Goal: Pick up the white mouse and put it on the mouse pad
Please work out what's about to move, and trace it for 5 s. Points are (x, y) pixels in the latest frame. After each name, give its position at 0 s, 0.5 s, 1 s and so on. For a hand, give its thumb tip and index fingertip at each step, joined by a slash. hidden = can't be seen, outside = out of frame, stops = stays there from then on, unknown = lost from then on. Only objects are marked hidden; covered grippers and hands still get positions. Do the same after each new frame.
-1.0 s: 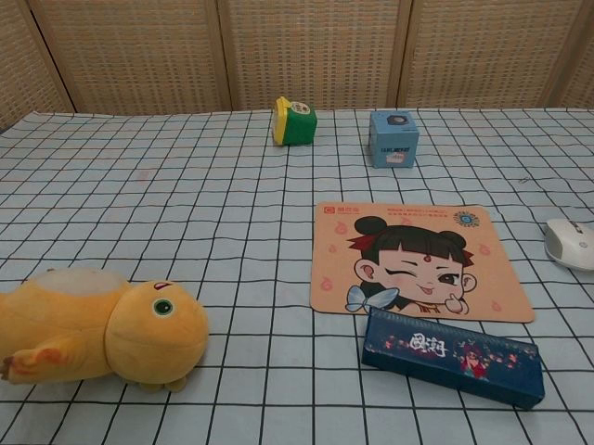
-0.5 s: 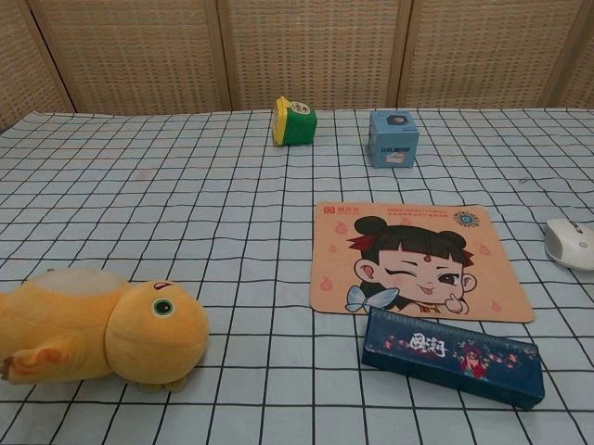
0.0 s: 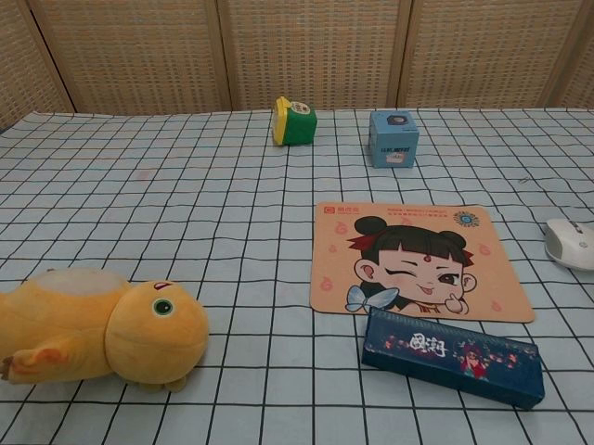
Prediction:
white computer mouse: (572, 244) (572, 244) (572, 244) (572, 244) (572, 244) (579, 246) (588, 249) (592, 252) stops
five-fingered robot hand: outside (592, 210)/(581, 121) (516, 210)/(502, 126) (501, 213)/(492, 142) (513, 225)/(502, 160) (539, 227)/(529, 163) (560, 224)/(548, 163) (577, 225)/(568, 162) (559, 212)/(530, 129) (588, 225)/(559, 170) (592, 244)/(565, 201)

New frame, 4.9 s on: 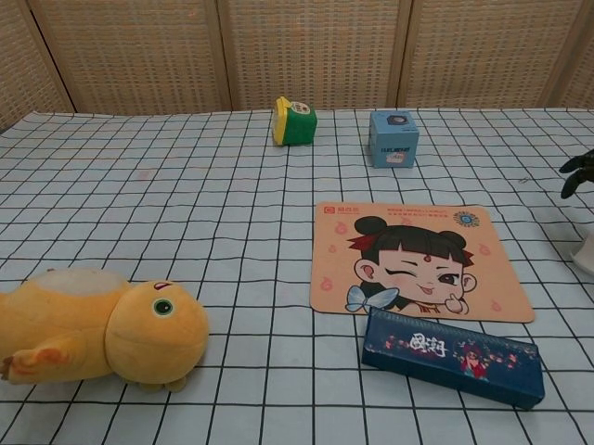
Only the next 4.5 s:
white computer mouse: (592, 252) (592, 252) (592, 252) (590, 243) (548, 210) (439, 208) (410, 257) (408, 254) (409, 250) (409, 248)
five-fingered robot hand: (592, 241)/(563, 197) (592, 255)/(572, 217) (592, 264)/(580, 235) (592, 261)/(571, 226) (561, 239)/(523, 198) (459, 234)/(412, 202) (434, 273)/(381, 250) (432, 269)/(381, 248) (440, 263)/(363, 232) (487, 239)/(404, 192)

